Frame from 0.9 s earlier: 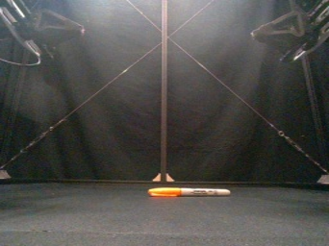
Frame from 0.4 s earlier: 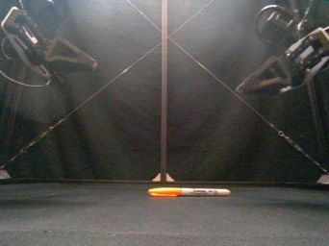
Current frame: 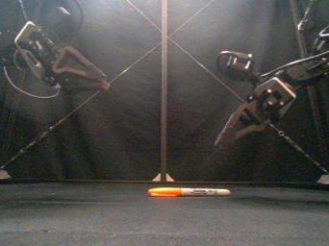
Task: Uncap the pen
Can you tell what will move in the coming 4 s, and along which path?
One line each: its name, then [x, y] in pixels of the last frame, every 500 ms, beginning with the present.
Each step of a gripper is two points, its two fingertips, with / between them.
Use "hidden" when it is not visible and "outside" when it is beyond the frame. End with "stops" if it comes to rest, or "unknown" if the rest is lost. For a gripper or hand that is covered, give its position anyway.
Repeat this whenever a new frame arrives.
orange pen cap: [164, 192] [164, 192] [159, 177] [154, 163] [151, 150] [149, 142] [141, 145] [127, 145] [121, 136]
gray marker pen: [192, 193] [192, 193] [188, 178] [184, 164] [181, 150] [178, 143] [185, 144] [201, 141] [210, 134]
robot's left gripper: [98, 84]/[90, 71] [104, 102]/[95, 86] [106, 100]/[98, 84] [129, 116]/[126, 103] [138, 134]/[138, 126] [139, 136]/[138, 130] [135, 139]/[134, 135] [119, 139]/[116, 136] [113, 129]/[110, 125]
robot's right gripper: [220, 131]/[216, 134] [209, 163]/[202, 164] [209, 176]/[205, 175] [194, 137]/[192, 140] [196, 130]/[193, 133] [194, 128]/[191, 131] [197, 128]/[193, 131] [214, 126]/[210, 130] [225, 120]/[220, 124]

